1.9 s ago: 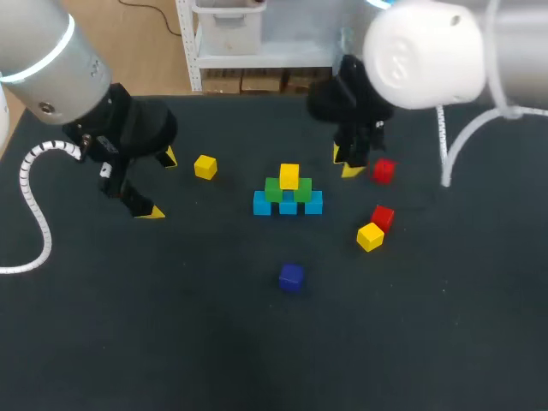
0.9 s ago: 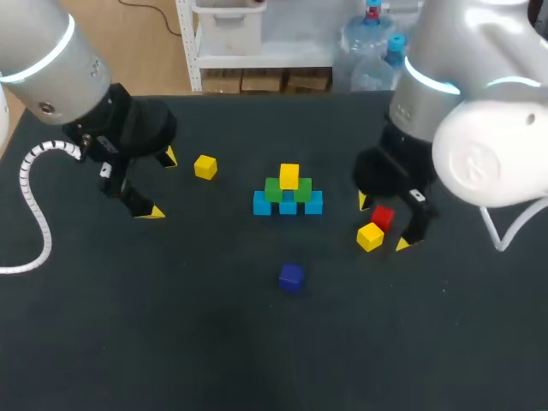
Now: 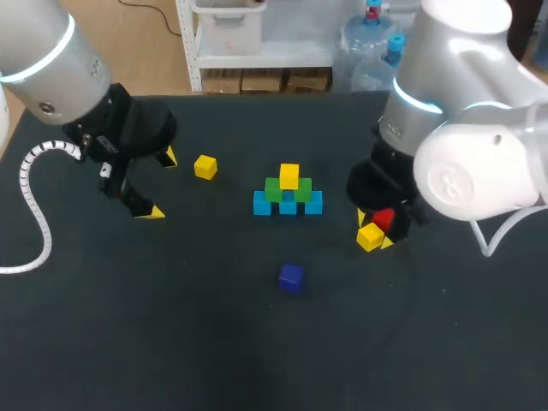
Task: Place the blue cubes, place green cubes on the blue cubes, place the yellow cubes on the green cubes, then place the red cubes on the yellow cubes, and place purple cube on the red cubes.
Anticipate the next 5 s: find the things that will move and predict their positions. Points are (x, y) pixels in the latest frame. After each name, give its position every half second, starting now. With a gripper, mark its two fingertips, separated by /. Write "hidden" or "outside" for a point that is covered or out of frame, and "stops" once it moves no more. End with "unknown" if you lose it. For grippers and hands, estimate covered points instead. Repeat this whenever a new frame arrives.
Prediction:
yellow cube: (370, 237) (370, 224) (370, 211) (370, 199) (348, 168) (322, 166) (317, 169) (314, 171) (311, 172) stops
robot's right gripper: (384, 245)/(365, 225) (384, 245)/(367, 228) (381, 244)/(370, 232) (376, 202)/(370, 189) (352, 171)/(350, 158) (326, 170)/(324, 157) (320, 173)/(319, 160) (316, 176)/(316, 163) (314, 175)/(313, 162) stops

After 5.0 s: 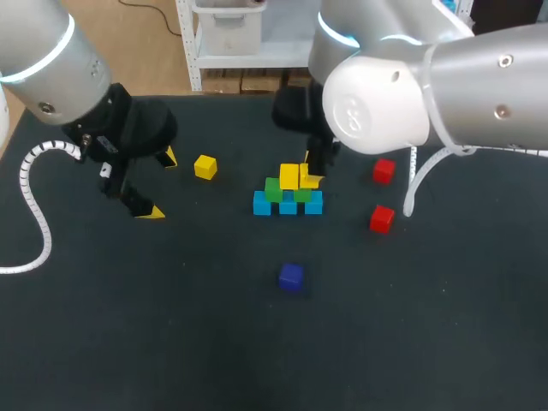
robot's right gripper: (312, 179)/(311, 166) (313, 179)/(312, 166) (311, 181)/(311, 168) (311, 181)/(310, 168) (311, 181)/(311, 168) (311, 181)/(310, 166) (312, 183)/(310, 158) (332, 170)/(330, 135) (338, 166)/(338, 158) (332, 169)/(332, 169) (326, 168)/(326, 168)

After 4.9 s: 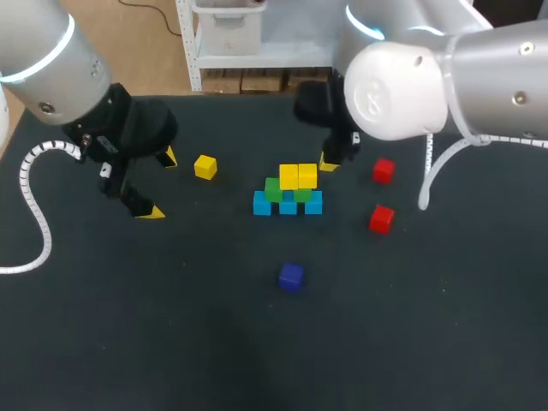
robot's left gripper: (171, 165)/(158, 213) (171, 165)/(158, 213) (171, 165)/(158, 213) (171, 165)/(158, 213) (171, 165)/(158, 213) (171, 165)/(158, 213) (171, 165)/(158, 213) (171, 165)/(158, 213) (171, 165)/(158, 213) (172, 157)/(157, 205) (177, 148)/(146, 193)
robot's right gripper: (326, 168)/(326, 168) (324, 168)/(324, 167) (324, 167)/(324, 167) (323, 167)/(323, 167) (325, 167)/(325, 167) (340, 155)/(340, 155) (382, 155)/(374, 133) (418, 174)/(409, 134) (441, 180)/(436, 139) (446, 181)/(440, 140) (445, 181)/(439, 139)

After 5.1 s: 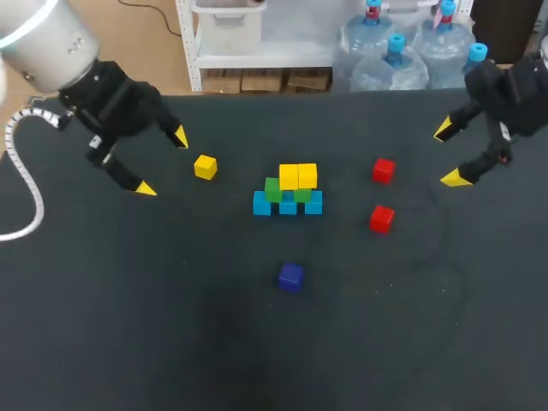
yellow cube: (205, 167) (205, 167) (205, 167) (205, 167) (205, 167) (205, 167) (205, 167) (206, 167) (207, 164) (210, 155) (215, 151)
robot's left gripper: (183, 147)/(153, 191) (208, 148)/(185, 187) (224, 137)/(205, 173) (220, 136)/(201, 168) (215, 143)/(197, 174) (213, 148)/(195, 179) (215, 149)/(197, 180) (211, 156)/(202, 171) (210, 159)/(204, 169) (213, 145)/(208, 155) (217, 140)/(214, 151)

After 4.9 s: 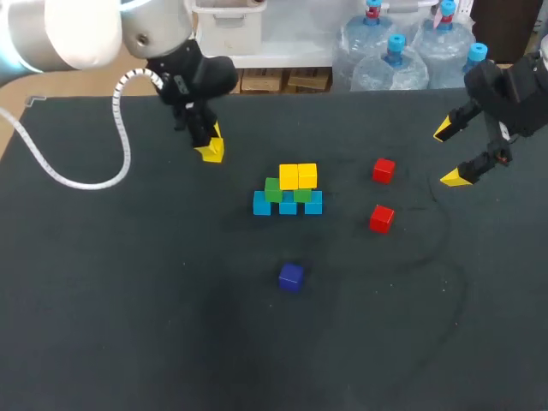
yellow cube: (213, 150) (222, 154) (235, 163) (246, 170) (254, 174) (259, 175) (262, 173) (263, 173) stops
robot's left gripper: (215, 141)/(212, 152) (222, 144)/(222, 156) (235, 147)/(235, 162) (248, 158)/(246, 174) (255, 164)/(253, 178) (261, 165)/(259, 179) (262, 162)/(261, 176) (266, 162)/(265, 176) stops

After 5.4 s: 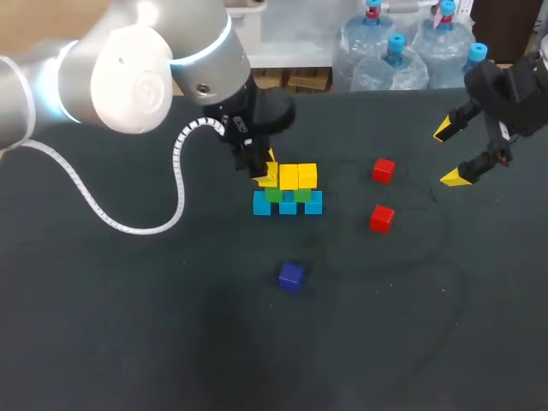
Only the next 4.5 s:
robot's left gripper: (269, 164)/(268, 178) (270, 165)/(269, 178) (271, 166)/(269, 179) (271, 166)/(269, 179) (271, 165)/(269, 181) (272, 153)/(267, 190) (255, 155)/(253, 164) (244, 173)/(244, 173) (249, 176)/(249, 176) (255, 175)/(255, 175)

